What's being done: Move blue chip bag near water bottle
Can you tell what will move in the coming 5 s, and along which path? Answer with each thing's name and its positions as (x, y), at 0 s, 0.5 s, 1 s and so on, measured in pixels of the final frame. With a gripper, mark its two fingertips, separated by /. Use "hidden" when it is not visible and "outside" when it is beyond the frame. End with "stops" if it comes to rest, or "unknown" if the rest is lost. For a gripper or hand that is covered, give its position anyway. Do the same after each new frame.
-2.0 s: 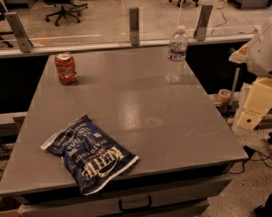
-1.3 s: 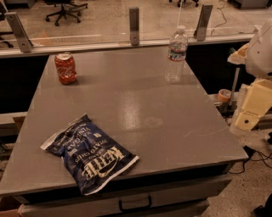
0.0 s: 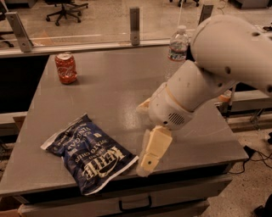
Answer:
blue chip bag: (88, 153) (88, 153) (88, 153) (85, 145) (82, 141) (81, 141) (80, 141) stops
robot gripper: (141, 174)/(137, 109) (121, 187)/(121, 120) (104, 186)/(109, 128) (100, 170)/(107, 129) (99, 162)/(106, 130) (100, 159)/(105, 130) (100, 155)/(105, 131) (100, 155)/(104, 131) stops

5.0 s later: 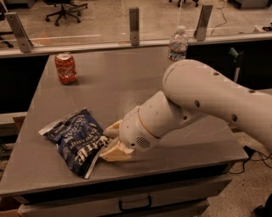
blue chip bag: (79, 142) (78, 144) (79, 148) (79, 148) (79, 148) (79, 148) (79, 148) (75, 147) (74, 141) (85, 124) (89, 118)
robot gripper: (99, 156)/(104, 133) (99, 164)/(103, 134) (100, 186)/(103, 135) (106, 181)/(108, 121) (112, 176)/(113, 106) (100, 178)/(104, 115) (88, 171)/(98, 121) (83, 157)/(90, 129) (85, 147)/(89, 133) (95, 128)/(98, 118) (98, 121)/(101, 113)

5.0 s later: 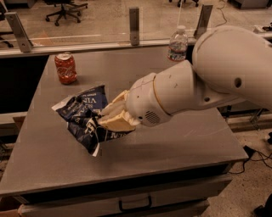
blue chip bag: (89, 118) (115, 106) (144, 96) (175, 89) (195, 87) (199, 94) (199, 97) (196, 100) (193, 102) (196, 106) (196, 108)
robot gripper: (98, 121)/(101, 113) (125, 110)/(127, 101) (155, 101)/(157, 93) (188, 93)/(190, 85) (209, 92)/(211, 84) (212, 97)/(214, 90) (212, 100)/(214, 94) (207, 104)/(209, 92) (201, 109)/(204, 91) (204, 118)/(208, 74) (207, 111)/(210, 57)

